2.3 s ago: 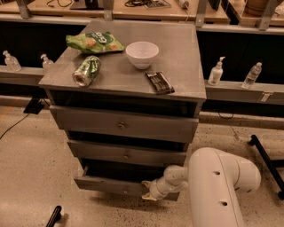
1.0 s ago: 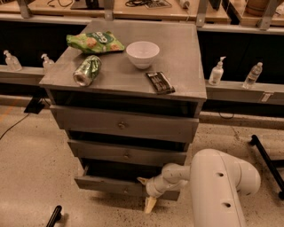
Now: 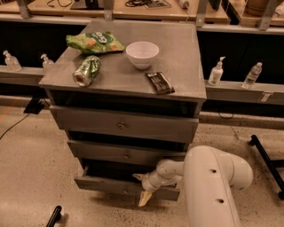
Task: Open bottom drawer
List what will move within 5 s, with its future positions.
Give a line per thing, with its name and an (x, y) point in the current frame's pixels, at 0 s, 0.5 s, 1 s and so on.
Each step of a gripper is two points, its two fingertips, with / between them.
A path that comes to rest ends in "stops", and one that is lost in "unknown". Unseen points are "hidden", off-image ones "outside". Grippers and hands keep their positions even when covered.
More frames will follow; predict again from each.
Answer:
white robot gripper with tan fingers: (133, 175)/(139, 206) (133, 181)/(138, 206) (133, 182)/(138, 211) (133, 183)/(139, 213) (133, 183)/(140, 213) (133, 183)/(142, 214) (134, 183)/(144, 216) (137, 180)/(147, 215) (141, 176)/(146, 208) (143, 178)/(145, 198) (144, 180)/(144, 183)

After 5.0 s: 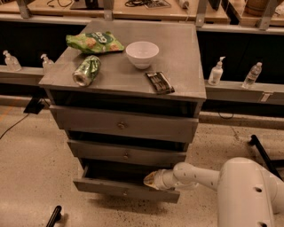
white robot gripper with tan fingers: (144, 180)/(144, 183) (140, 179)/(141, 182) (137, 181)/(137, 184) stops

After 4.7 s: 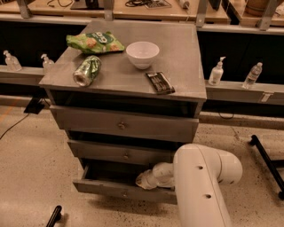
grey wooden drawer with knob: (126, 181) (126, 181) (126, 181) (126, 181) (126, 181) (126, 181) (123, 180) (119, 180) stops

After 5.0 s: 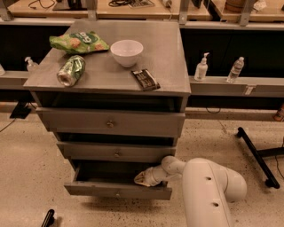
white robot gripper with tan fingers: (134, 179)/(135, 182) (134, 179)/(135, 182) (134, 179)/(135, 182) (134, 179)/(135, 182) (134, 179)/(135, 182) (135, 172)/(135, 185) (136, 172)/(134, 187) (136, 175)/(134, 188) (134, 178)/(133, 187) (132, 182)/(133, 186) (129, 184)/(130, 186)

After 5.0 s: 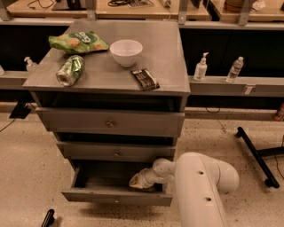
grey wooden drawer with knob: (119, 184) (118, 186) (118, 187) (117, 187) (117, 188) stops
white robot gripper with tan fingers: (129, 184)/(130, 186) (127, 189)/(128, 192) (128, 191)/(128, 194) (129, 191)/(129, 194) (130, 191)/(131, 193) (130, 186)/(131, 189) (130, 188)/(131, 190) (129, 193)/(130, 195) (128, 198)/(129, 200) (130, 195)/(131, 197) (134, 190)/(135, 193)

